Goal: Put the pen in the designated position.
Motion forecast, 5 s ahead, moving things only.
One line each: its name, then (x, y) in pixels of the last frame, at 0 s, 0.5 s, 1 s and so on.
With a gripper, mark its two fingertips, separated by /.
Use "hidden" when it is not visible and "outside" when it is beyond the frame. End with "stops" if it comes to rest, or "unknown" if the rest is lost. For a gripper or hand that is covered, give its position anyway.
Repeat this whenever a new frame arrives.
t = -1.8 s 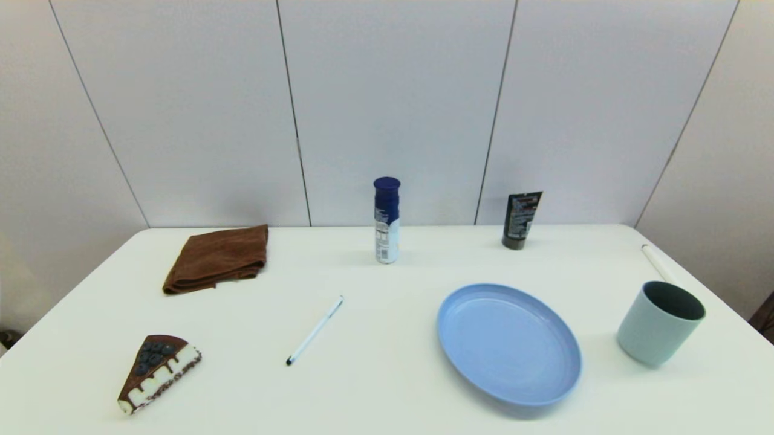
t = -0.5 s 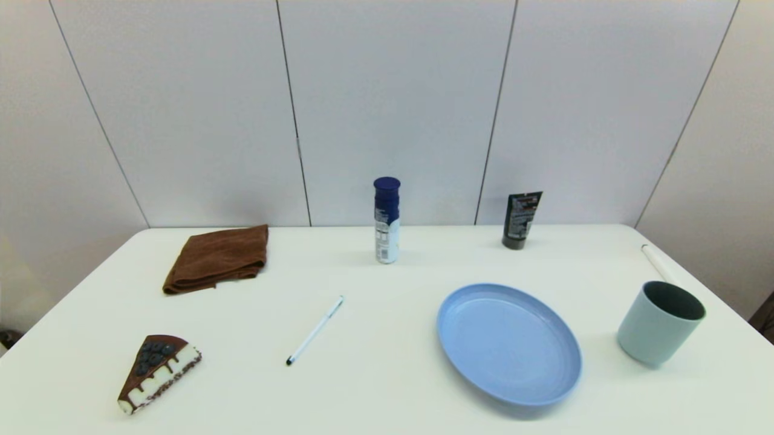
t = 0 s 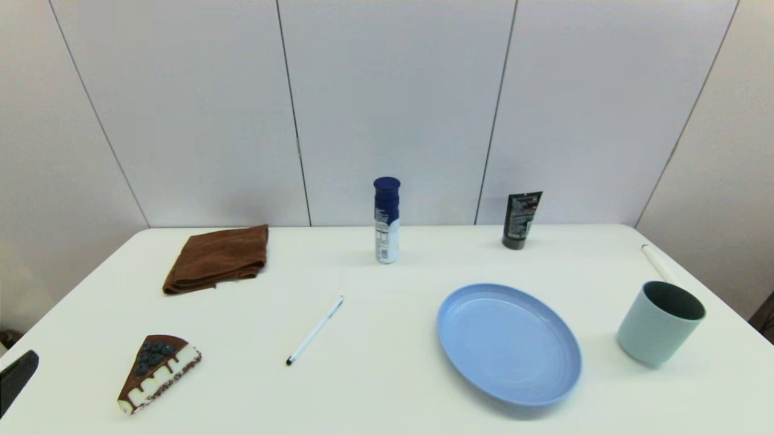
robot's left gripper: outside/(40, 352) (93, 234)/(151, 280) (230, 255)/(273, 305) (258, 256)/(308, 289) (301, 287)/(346, 327) (293, 311)/(338, 351) (284, 322)/(328, 361) (299, 307)/(343, 341) (301, 319)/(343, 355) (302, 330)/(345, 365) (305, 334)/(346, 369)

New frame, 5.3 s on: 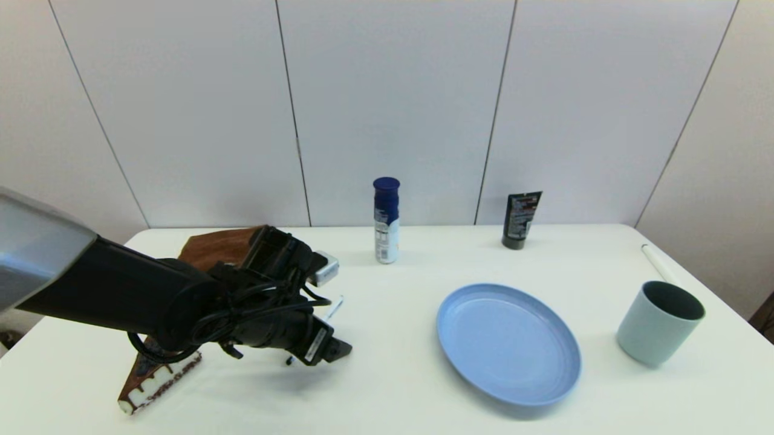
white pen with black tip: (316, 330) (316, 330) (316, 330) (316, 328) (317, 322) (329, 311) (349, 308) (360, 309) hidden hidden hidden
robot's left gripper: (306, 332)/(347, 366) (309, 333)/(344, 361) (310, 336)/(331, 353) (313, 333)/(323, 340) (318, 327)/(321, 329) (337, 304)/(339, 306) (357, 310)/(360, 311) (385, 293)/(389, 294) (404, 305)/(407, 305) (406, 323)/(410, 323) (409, 331)/(413, 331)

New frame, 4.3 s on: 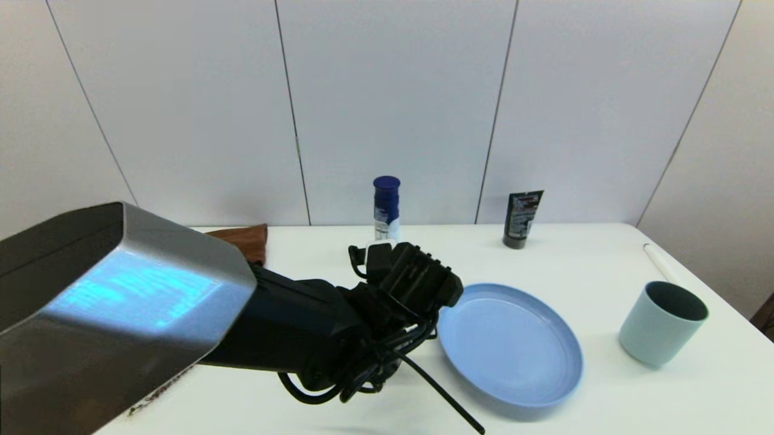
robot's left gripper: (405, 313)/(409, 313) (409, 329)/(412, 329) (409, 332)/(412, 332) (405, 329)/(408, 329) (402, 326)/(405, 326) (404, 330)/(408, 330) (395, 333)/(428, 333) (375, 323)/(425, 321) (334, 274)/(396, 278) (188, 209)/(259, 225) (63, 257)/(149, 275)

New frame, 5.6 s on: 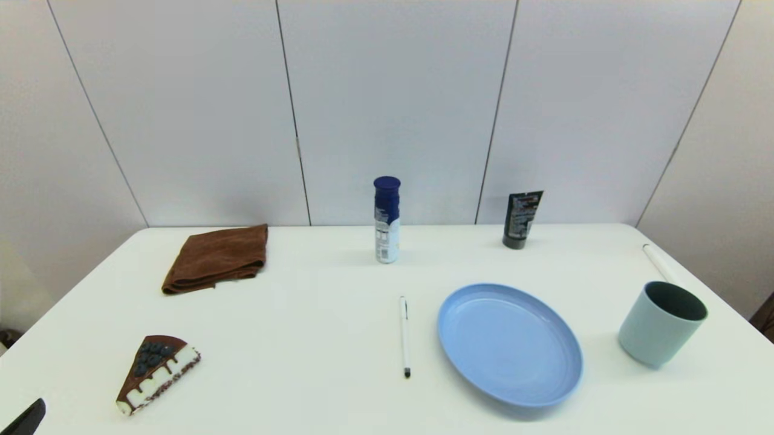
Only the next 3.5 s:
robot's left gripper: outside/(46, 407) outside/(56, 419) outside outside stops

